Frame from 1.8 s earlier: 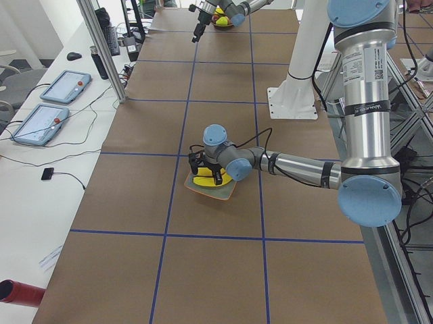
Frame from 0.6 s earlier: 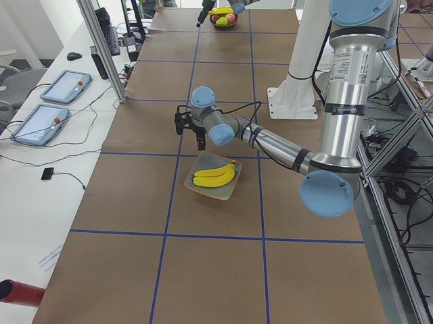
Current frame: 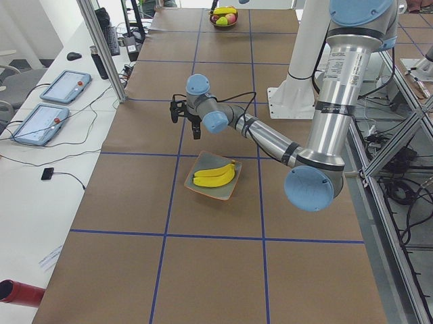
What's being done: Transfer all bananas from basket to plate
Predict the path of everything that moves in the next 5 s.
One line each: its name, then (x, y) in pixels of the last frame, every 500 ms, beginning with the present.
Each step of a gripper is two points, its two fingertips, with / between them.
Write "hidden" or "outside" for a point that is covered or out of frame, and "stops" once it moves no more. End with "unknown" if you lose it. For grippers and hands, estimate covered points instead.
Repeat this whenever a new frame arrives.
yellow banana: (224, 11) (224, 11) (224, 11) (224, 11) (224, 11) (224, 10) (224, 10) (216, 14) (208, 18) (200, 22) (201, 34)
robot's left gripper: (195, 137)/(194, 121) (194, 131)/(191, 114) (194, 129)/(191, 113) (194, 129)/(191, 112) (194, 128)/(191, 112) (195, 125)/(191, 108) (196, 120)/(192, 103) (196, 118)/(192, 102) (193, 112)/(189, 96) (188, 104)/(187, 87) (194, 85)/(195, 68)
robot's right gripper: (213, 13)/(215, 7) (219, 11)/(221, 2) (218, 13)/(220, 5) (219, 16)/(222, 8) (221, 16)/(223, 9) (222, 15)/(222, 11) (222, 8)/(222, 4) (217, 4)/outside (202, 9)/(203, 7) (193, 28)/(195, 26) (192, 41)/(194, 40)

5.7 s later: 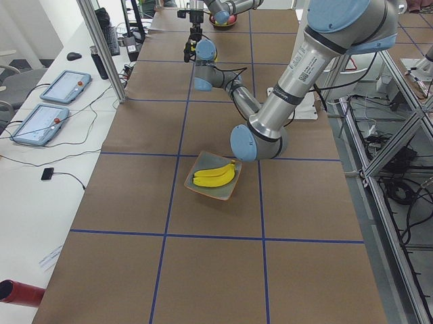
yellow banana: (203, 51) (205, 53) (207, 55) (208, 56) (209, 56) (210, 56) (209, 59) (206, 69) (195, 96) (186, 122) (194, 135)
robot's left gripper: (206, 68)/(209, 50) (209, 64)/(212, 48) (211, 62)/(215, 46) (212, 61)/(216, 45) (212, 59)/(216, 45) (213, 57)/(216, 46) (215, 54)/(217, 47) (211, 64)/(212, 57) (195, 96)/(194, 89) (193, 121)/(191, 114) (198, 135)/(196, 129)
robot's right gripper: (196, 50)/(199, 50) (198, 52)/(200, 52) (199, 53)/(202, 54) (201, 53)/(204, 54) (202, 53)/(205, 54) (203, 53)/(205, 54) (202, 51)/(205, 53) (199, 44)/(203, 46) (191, 44)/(197, 45) (189, 46)/(194, 46) (188, 50)/(194, 49)

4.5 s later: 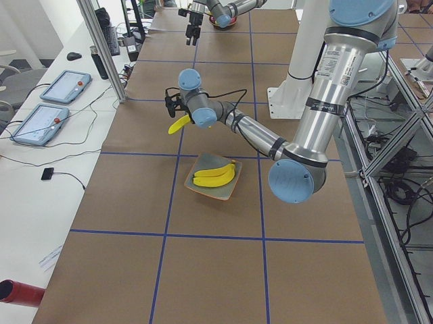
yellow banana: (185, 122) (194, 134) (202, 147) (207, 151) (211, 153) (212, 156) (212, 159) (211, 162) (211, 165) stops
robot's left gripper: (193, 120)/(191, 113) (198, 134)/(196, 128) (207, 149)/(206, 144) (211, 155)/(209, 151) (214, 154)/(213, 150) (215, 157)/(213, 153) (215, 160)/(213, 154) (213, 158)/(210, 149) (204, 137)/(204, 126) (204, 130)/(203, 117) (203, 128)/(203, 115)
robot's right gripper: (189, 45)/(194, 46) (188, 49)/(194, 49) (188, 51)/(194, 50) (189, 51)/(194, 51) (189, 51)/(194, 50) (189, 51)/(195, 51) (189, 51)/(195, 51) (190, 51)/(195, 50) (194, 41)/(198, 39) (204, 23)/(206, 18) (214, 11)/(216, 4)

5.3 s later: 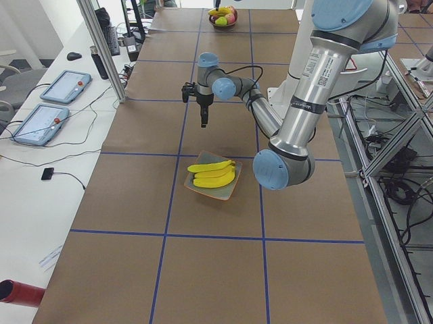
yellow banana: (219, 11) (219, 11) (219, 11) (219, 11) (214, 8) (209, 5) (204, 4) (198, 15) (193, 26) (188, 37) (195, 47)
robot's left gripper: (203, 127)/(203, 115) (203, 126)/(203, 114) (203, 125)/(203, 113) (203, 125)/(203, 113) (203, 124)/(202, 112) (202, 122)/(202, 110) (196, 119)/(196, 105) (191, 112)/(192, 97) (195, 93)/(194, 77) (200, 82)/(200, 65) (204, 73)/(206, 56)
robot's right gripper: (218, 11)/(220, 4) (218, 12)/(220, 5) (218, 13)/(219, 7) (219, 14)/(220, 10) (216, 8)/(216, 5) (211, 0)/outside (200, 2)/(201, 1) (187, 12)/(189, 11) (182, 30)/(184, 29) (186, 39)/(188, 39) (194, 49)/(196, 50)

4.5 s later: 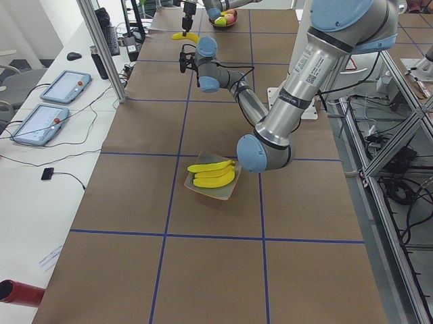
yellow banana: (187, 36) (195, 47) (203, 57) (205, 61) (207, 63) (209, 63) (210, 63) (210, 63) (211, 63) (205, 72) (195, 85)
robot's left gripper: (200, 83)/(200, 66) (203, 73)/(206, 57) (209, 69)/(213, 53) (212, 69)/(217, 53) (214, 70)/(219, 54) (215, 70)/(220, 54) (216, 68)/(221, 54) (216, 68)/(220, 55) (217, 64)/(219, 57) (217, 66)/(219, 58) (204, 87)/(205, 79)
robot's right gripper: (186, 38)/(188, 38) (193, 49)/(195, 49) (202, 57)/(204, 58) (206, 62)/(207, 62) (207, 62)/(208, 63) (207, 63)/(209, 63) (208, 63)/(210, 63) (209, 62)/(210, 63) (209, 62)/(210, 63) (205, 53)/(208, 55) (197, 44)/(201, 45)

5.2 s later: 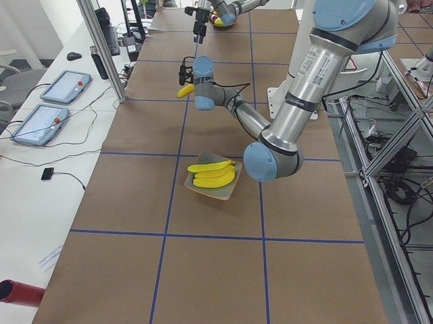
yellow banana: (192, 89) (197, 118) (201, 147) (205, 176) (209, 181) (212, 184) (215, 186) stops
robot's left gripper: (198, 94)/(198, 86) (190, 123)/(189, 116) (196, 156)/(196, 149) (208, 178)/(208, 172) (215, 183)/(216, 177) (220, 187)/(220, 181) (220, 187)/(221, 181) (220, 189)/(221, 179) (216, 184)/(218, 171) (206, 170)/(209, 156) (188, 168)/(193, 152)
robot's right gripper: (195, 43)/(200, 44) (194, 43)/(199, 43) (193, 44)/(198, 43) (192, 44)/(198, 44) (192, 44)/(198, 44) (192, 44)/(198, 44) (192, 44)/(198, 44) (192, 44)/(198, 44) (192, 44)/(198, 44) (190, 41)/(196, 40) (186, 30)/(191, 27)

